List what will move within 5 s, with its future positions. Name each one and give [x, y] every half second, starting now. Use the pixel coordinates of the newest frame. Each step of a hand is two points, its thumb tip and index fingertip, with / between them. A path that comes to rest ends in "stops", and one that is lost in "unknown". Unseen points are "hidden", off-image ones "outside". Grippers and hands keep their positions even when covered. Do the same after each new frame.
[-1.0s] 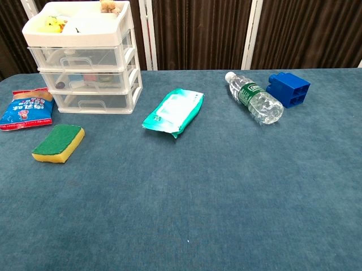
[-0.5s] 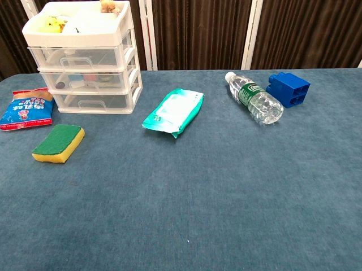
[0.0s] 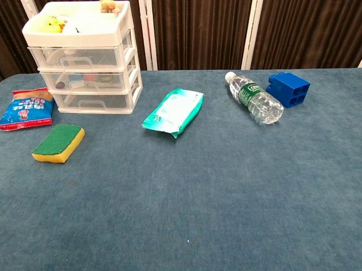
clear plastic drawer with small items: [88, 79] [88, 79] [88, 79] [88, 79] [88, 79] [89, 79] [89, 80] [86, 85] [83, 91] stops
black five-fingered robot hand: outside [25, 66]/[8, 78] [68, 79]/[59, 89] [81, 85]/[75, 92] [92, 89]/[87, 93] [99, 86]/[93, 90] [102, 90]/[96, 94] [101, 95]/[91, 100] [93, 104]/[76, 108] [79, 85]/[58, 86] [71, 86]/[53, 86]

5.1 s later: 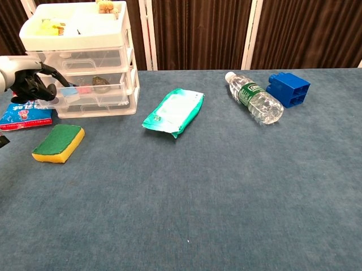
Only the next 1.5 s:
clear plastic drawer with small items: [83, 91] [83, 93] [83, 101] [80, 106]
black five-fingered robot hand: [69, 86]/[52, 86] [72, 95]/[55, 91] [73, 105]/[55, 98] [71, 104]/[51, 103]

